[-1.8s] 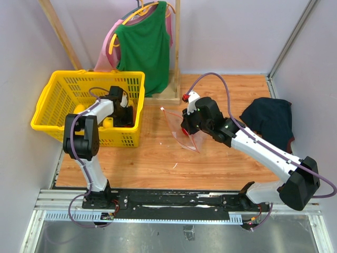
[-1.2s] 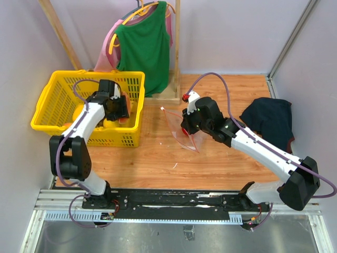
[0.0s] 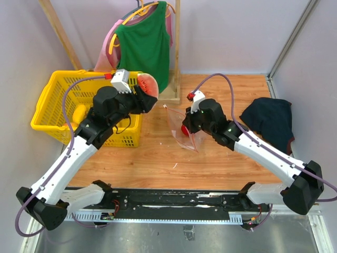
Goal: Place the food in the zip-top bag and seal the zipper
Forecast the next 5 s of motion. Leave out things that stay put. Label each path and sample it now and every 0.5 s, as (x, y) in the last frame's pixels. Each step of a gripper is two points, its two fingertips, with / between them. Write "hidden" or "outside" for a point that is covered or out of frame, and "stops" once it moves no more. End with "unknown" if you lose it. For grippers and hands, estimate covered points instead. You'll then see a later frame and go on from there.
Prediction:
clear zip-top bag with orange zipper: (185, 130) (186, 127) (186, 129) (186, 129) (187, 128) (187, 129) (187, 129) (186, 129) (185, 127) (183, 125) (189, 124)
watermelon slice: (148, 87) (164, 96) (172, 101) (173, 105) (174, 109) (185, 132) (186, 131) (186, 129) (180, 131) (175, 133) (184, 129)
red apple: (188, 129) (187, 128) (187, 129) (189, 130) (193, 131) (196, 132) (196, 132) (196, 132) hidden hidden (197, 128)
robot's left gripper: (146, 98)/(156, 98) (164, 107)/(174, 105) (173, 112)/(182, 109) (172, 116)/(182, 113) (171, 120)/(181, 118) (169, 123)/(183, 120) (166, 120)/(180, 117) (161, 126)/(174, 124) (174, 119)/(174, 119) (177, 116)/(178, 116) (176, 119)/(176, 119)
robot's right gripper: (183, 122)/(183, 122) (188, 116)/(188, 116) (187, 116)/(187, 116) (186, 115)/(186, 115) (186, 115)/(186, 115) (186, 115)/(186, 115) (186, 116)/(186, 116) (186, 116)/(186, 116) (190, 116)/(190, 116) (197, 115)/(197, 115) (198, 113)/(198, 113)

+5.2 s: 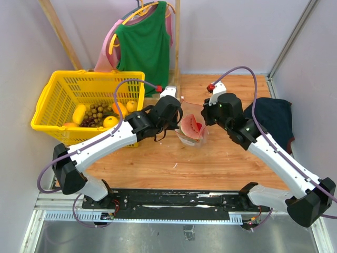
clear zip-top bag with orange zipper: (192, 123) (195, 126) (196, 126) (197, 127) (197, 127) stops
robot's left gripper: (176, 120)/(176, 120) (177, 123)/(178, 123) (167, 117)/(180, 118) (132, 102)/(150, 99) (104, 105)/(122, 98) (100, 116)/(117, 111) (102, 126)/(118, 120) (105, 130)/(121, 124) (105, 131)/(121, 124) (104, 126)/(119, 119) (105, 124)/(118, 118)
robot's right gripper: (202, 112)/(202, 112) (203, 112)/(203, 111) (203, 112)/(203, 111) (202, 112)/(202, 112) (200, 113)/(200, 113) (199, 114)/(199, 113) (198, 114)/(199, 114) (197, 114)/(197, 114) stops

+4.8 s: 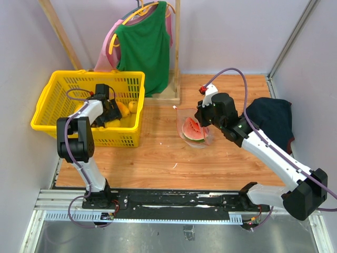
watermelon slice: (193, 130) (193, 130) (193, 130) (193, 130) (193, 130) (192, 131) (191, 133) (190, 134) (190, 135) (190, 136) (183, 135)
red apple: (200, 129) (200, 129) (200, 129) (200, 129) (200, 129) (199, 129) (196, 130) (195, 130) (194, 129) (192, 130) hidden
round yellow fruit: (112, 123) (112, 115) (112, 108) (131, 103) (161, 106) (181, 116) (186, 126) (185, 133) (186, 138) stops
robot's left gripper: (105, 125)/(118, 119) (103, 116)/(116, 110) (103, 104)/(117, 98) (122, 97)/(136, 93) (157, 97)/(170, 99) (180, 110)/(193, 116) (181, 117)/(195, 123) (177, 116)/(193, 122) (174, 115)/(192, 121) (166, 123)/(182, 124) (174, 132)/(175, 132)

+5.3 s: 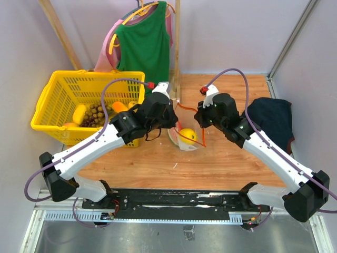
clear zip-top bag with orange zipper: (186, 128) (189, 127) (191, 126) (195, 128) (198, 130) stops
watermelon slice: (176, 133) (181, 129) (185, 125) (189, 127) (193, 130) stops
red apple: hidden hidden (193, 126) (197, 126) (201, 127) stops
round yellow fruit: (188, 137) (193, 134) (198, 132) (201, 134) (204, 137) (201, 140) stops
robot's left gripper: (177, 118)/(178, 118) (176, 118)/(176, 118) (175, 118)/(176, 118) (176, 122)/(176, 122) (171, 119)/(180, 120) (148, 105)/(164, 105) (109, 101)/(128, 96) (98, 117)/(117, 111) (100, 128)/(117, 123) (101, 133)/(118, 129) (103, 134)/(119, 129)
robot's right gripper: (195, 116)/(195, 116) (196, 118)/(196, 118) (205, 113)/(205, 113) (204, 115)/(204, 115) (203, 115)/(203, 114) (202, 114)/(202, 114) (201, 115)/(201, 115) stops

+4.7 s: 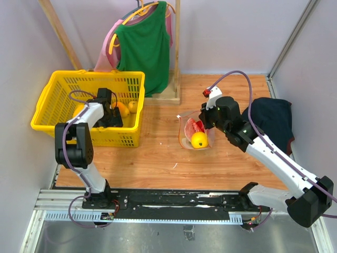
round yellow fruit: (199, 140) (199, 140) (199, 140) (199, 141) (198, 141) (198, 142) (195, 141) (191, 139) stops
orange persimmon with green leaves: hidden hidden (110, 113) (131, 115) (159, 118) (186, 121) (191, 124) (188, 123) (187, 122) (186, 123) (187, 128)
robot's left gripper: (102, 134)/(119, 129) (103, 133)/(119, 129) (100, 118)/(117, 112) (109, 99)/(127, 95) (141, 96)/(157, 97) (183, 115)/(197, 123) (186, 123)/(201, 131) (179, 121)/(196, 126) (178, 122)/(196, 126) (178, 122)/(196, 126) (181, 125)/(198, 130)
robot's right gripper: (199, 116)/(200, 116) (199, 116)/(200, 116) (199, 116)/(199, 116) (199, 116)/(199, 116) (197, 117)/(197, 117) (196, 117)/(196, 117) (196, 117)/(196, 117) (194, 118)/(194, 118) stops

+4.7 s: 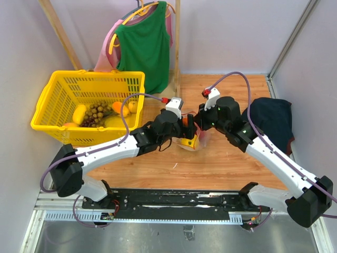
clear zip-top bag with orange zipper: (192, 131) (193, 133) (194, 134) (195, 136) (197, 137) (195, 135) (193, 134) (193, 135) (194, 134) (195, 133) (192, 131)
watermelon slice: (193, 133) hidden hidden hidden hidden hidden (189, 134) (189, 134) (189, 133) (188, 131) (183, 132)
red apple: (198, 130) (197, 130) (197, 130) (196, 130) (195, 130) (194, 130) (193, 130) (193, 130) (193, 130) (192, 129) (189, 130)
round yellow fruit: (190, 141) (192, 141) (194, 142) (196, 142) (199, 142) (196, 142) (194, 142) (194, 142) (194, 142) (194, 141) (189, 143)
orange persimmon with green leaves: (187, 124) (188, 131) (189, 138) (190, 145) (194, 150) (190, 148) (187, 147) (187, 147) (189, 146) (193, 141) (195, 137)
robot's left gripper: (179, 123)/(197, 127) (181, 122)/(198, 129) (181, 118)/(196, 130) (182, 118)/(197, 130) (182, 127)/(197, 138) (175, 130)/(192, 135) (173, 139)/(184, 139) (174, 137)/(179, 136) (179, 138)/(180, 138) (182, 134)/(182, 134) (184, 125)/(184, 125)

